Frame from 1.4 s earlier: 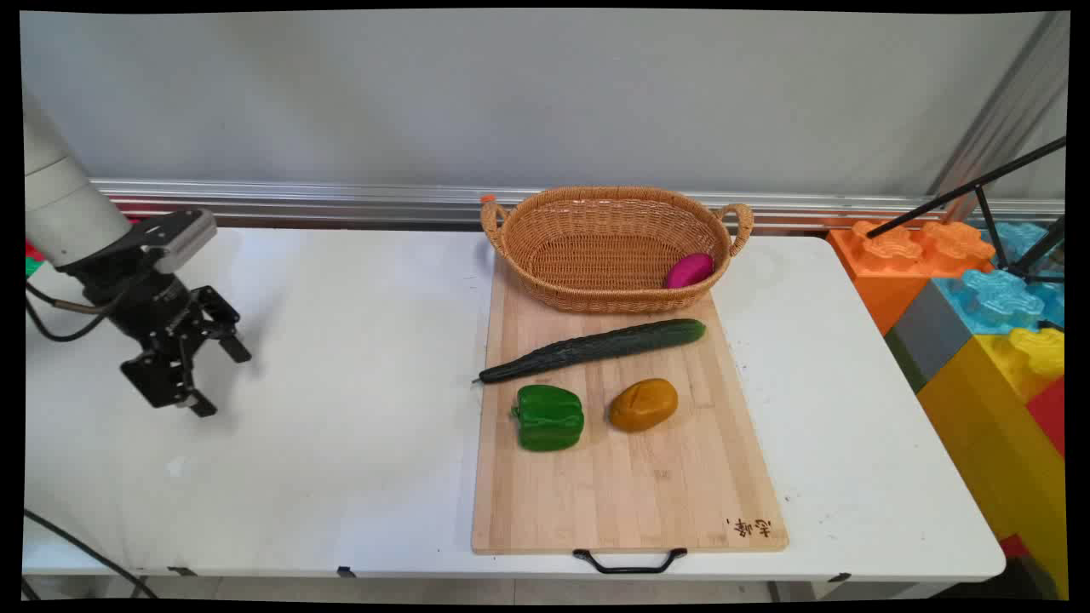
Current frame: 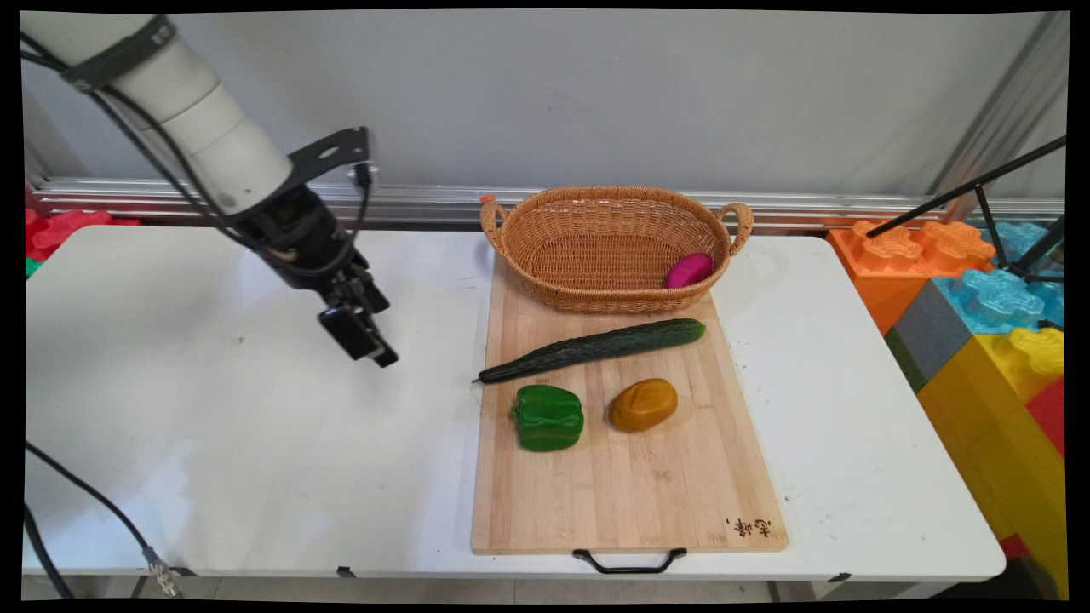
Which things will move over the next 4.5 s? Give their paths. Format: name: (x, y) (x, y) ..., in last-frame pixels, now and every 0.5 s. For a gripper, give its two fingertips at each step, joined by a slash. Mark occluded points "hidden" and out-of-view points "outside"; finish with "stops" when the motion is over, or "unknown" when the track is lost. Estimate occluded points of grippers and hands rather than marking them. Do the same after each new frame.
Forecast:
orange-brown potato: (644, 405) (644, 405) (644, 405) (644, 400) (645, 388) (645, 377) (645, 312) (641, 238) (626, 237) (611, 237)
black robot gripper: (388, 359)/(381, 308) (473, 371)/(461, 322) (567, 395)/(553, 351) (625, 409)/(612, 367) (636, 402)/(623, 362) (647, 395)/(635, 357) (655, 330)/(642, 297) (653, 253)/(639, 225) (638, 249)/(627, 224) (624, 245)/(614, 223)

